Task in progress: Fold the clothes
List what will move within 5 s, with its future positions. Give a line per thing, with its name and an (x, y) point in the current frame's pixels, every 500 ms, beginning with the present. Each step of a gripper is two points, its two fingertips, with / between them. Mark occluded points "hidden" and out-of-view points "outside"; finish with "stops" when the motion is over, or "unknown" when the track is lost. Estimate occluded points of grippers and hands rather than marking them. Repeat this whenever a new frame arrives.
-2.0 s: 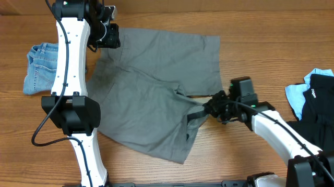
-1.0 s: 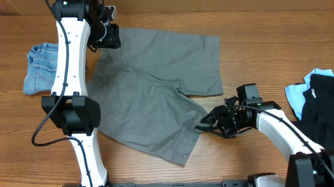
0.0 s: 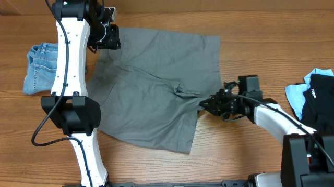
gray shorts: (154, 88) (155, 87) (157, 86) (157, 84) (157, 84) (158, 84) (158, 84) (158, 84) (159, 84) stops
robot's left gripper: (112, 47)/(121, 46) (110, 54)/(122, 54) (131, 89)/(140, 88) (135, 118)/(143, 117) (135, 119)/(143, 118) (135, 119)/(143, 118) (135, 119)/(143, 118) (135, 119)/(143, 118) (135, 119)/(143, 118) (133, 93)/(141, 92) (118, 73)/(131, 73)
robot's right gripper: (200, 105)/(200, 105) (214, 100)/(214, 102) (203, 100)/(206, 104) (202, 83)/(205, 85) (220, 76)/(220, 76) (218, 92)/(222, 98) (212, 89)/(215, 92) (214, 82)/(214, 82) (234, 84)/(233, 89) (234, 100)/(236, 107) (209, 134)/(218, 141)

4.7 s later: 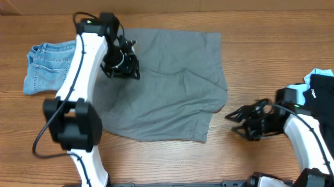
gray shorts: (159, 85) (161, 86) (163, 88) (165, 90) (167, 92) stops
robot's left gripper: (129, 77)/(139, 77) (111, 75)/(124, 74) (100, 78)/(113, 76) (99, 81)/(112, 79) (96, 88)/(110, 86) (127, 105)/(127, 105) (118, 114)/(118, 114) (101, 101)/(106, 99) (89, 122)/(95, 118) (91, 135)/(99, 125) (95, 132)/(97, 130)
robot's right gripper: (225, 118)/(232, 128) (204, 135)/(213, 142) (206, 147)/(206, 147) (225, 153)/(226, 154) (223, 133)/(233, 141) (210, 105)/(211, 106) (216, 123)/(217, 124) (218, 106)/(222, 109) (218, 116)/(222, 120) (218, 116)/(222, 120) (220, 121)/(225, 125)

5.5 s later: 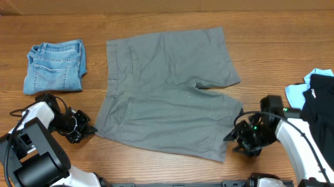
gray shorts: (168, 92) (168, 92) (168, 93) (167, 89) (165, 87) (163, 87) (161, 87) stops
robot's left gripper: (97, 131)/(97, 131) (97, 131)/(97, 130) (97, 131)/(97, 131) (92, 124)/(92, 124) (81, 127)/(81, 127) (75, 122)/(76, 121) (72, 93)/(72, 93) (81, 77)/(81, 77) (77, 79)/(84, 74) (112, 96)/(119, 95) (116, 107)/(124, 106)
robot's right gripper: (224, 140)/(232, 150) (216, 151)/(223, 161) (219, 160)/(220, 160) (236, 131)/(236, 131) (253, 117)/(253, 117) (251, 104)/(251, 104) (229, 68)/(229, 68) (218, 50)/(218, 50) (225, 60)/(232, 66) (221, 91)/(228, 95) (211, 88)/(219, 89)

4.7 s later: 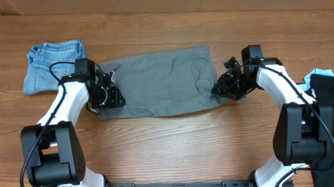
gray shorts: (161, 85) (161, 85) (161, 85) (162, 85) (163, 85) (163, 85) (162, 86) (173, 86) stops
robot's right gripper: (212, 92)/(218, 94) (213, 86)/(221, 87) (207, 91)/(209, 91) (218, 80)/(218, 80) (229, 82)/(237, 84) (225, 91)/(235, 94) (219, 101)/(219, 101) (233, 89)/(234, 90) (225, 91)/(234, 94) (223, 93)/(235, 97) (222, 98)/(224, 99)

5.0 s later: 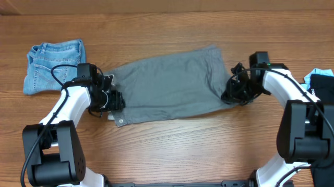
robot's right gripper: (222, 98)/(224, 99) (218, 90)/(223, 91) (234, 87)/(234, 87) (244, 88)/(246, 90) (241, 96)/(248, 102) (232, 98)/(241, 102) (228, 99)/(232, 101) (239, 100)/(239, 100) (238, 94)/(245, 101) (232, 95)/(242, 100) (239, 88)/(249, 93)

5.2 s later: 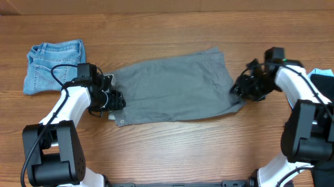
gray shorts: (175, 89) (175, 89) (175, 89) (175, 89) (180, 89) (188, 89) (188, 89) (189, 90) (192, 92) stops
robot's left gripper: (111, 105)/(125, 104) (111, 105)/(125, 104) (111, 105)/(125, 104) (111, 105)/(125, 104) (111, 106)/(125, 104) (111, 106)/(125, 104) (118, 104)/(131, 102) (129, 110)/(141, 110) (131, 111)/(139, 110) (131, 109)/(136, 108) (128, 108)/(138, 107)
robot's right gripper: (229, 93)/(239, 97) (228, 100)/(230, 101) (233, 87)/(244, 91) (224, 98)/(226, 99) (235, 93)/(235, 93) (247, 93)/(255, 98) (247, 91)/(256, 96) (239, 93)/(239, 93) (259, 100)/(263, 103) (255, 103)/(257, 106) (249, 118)/(249, 118)

